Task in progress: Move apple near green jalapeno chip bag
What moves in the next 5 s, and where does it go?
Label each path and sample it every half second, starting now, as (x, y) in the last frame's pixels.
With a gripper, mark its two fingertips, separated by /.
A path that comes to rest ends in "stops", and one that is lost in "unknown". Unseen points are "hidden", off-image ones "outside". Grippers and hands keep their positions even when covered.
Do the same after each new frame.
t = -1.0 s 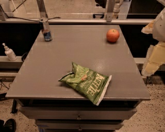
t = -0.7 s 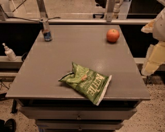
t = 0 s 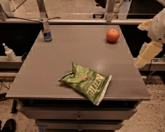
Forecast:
red apple: (113, 36) (113, 36) (113, 36) (113, 36) (113, 36) (113, 36) (113, 35) (113, 35) (111, 35) (112, 36) (113, 40)
robot gripper: (136, 66)/(138, 27) (127, 58)/(132, 26) (119, 52)/(126, 27) (113, 49)/(122, 28) (110, 47)/(119, 27) (109, 43)/(117, 26) (109, 41)/(116, 27) (109, 39)/(115, 29) (108, 39)/(112, 30) (108, 40)/(113, 30) (109, 45)/(115, 35)

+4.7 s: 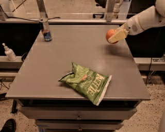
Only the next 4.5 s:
red apple: (113, 36) (113, 42) (110, 49) (105, 55) (103, 60) stops
robot gripper: (109, 41)/(114, 31) (109, 47)/(115, 36) (105, 54)/(111, 43) (101, 61)/(107, 49) (99, 66)/(104, 53) (99, 69)/(104, 54) (99, 70)/(104, 54) (99, 71)/(104, 53) (101, 71)/(107, 50) (105, 69)/(112, 44)

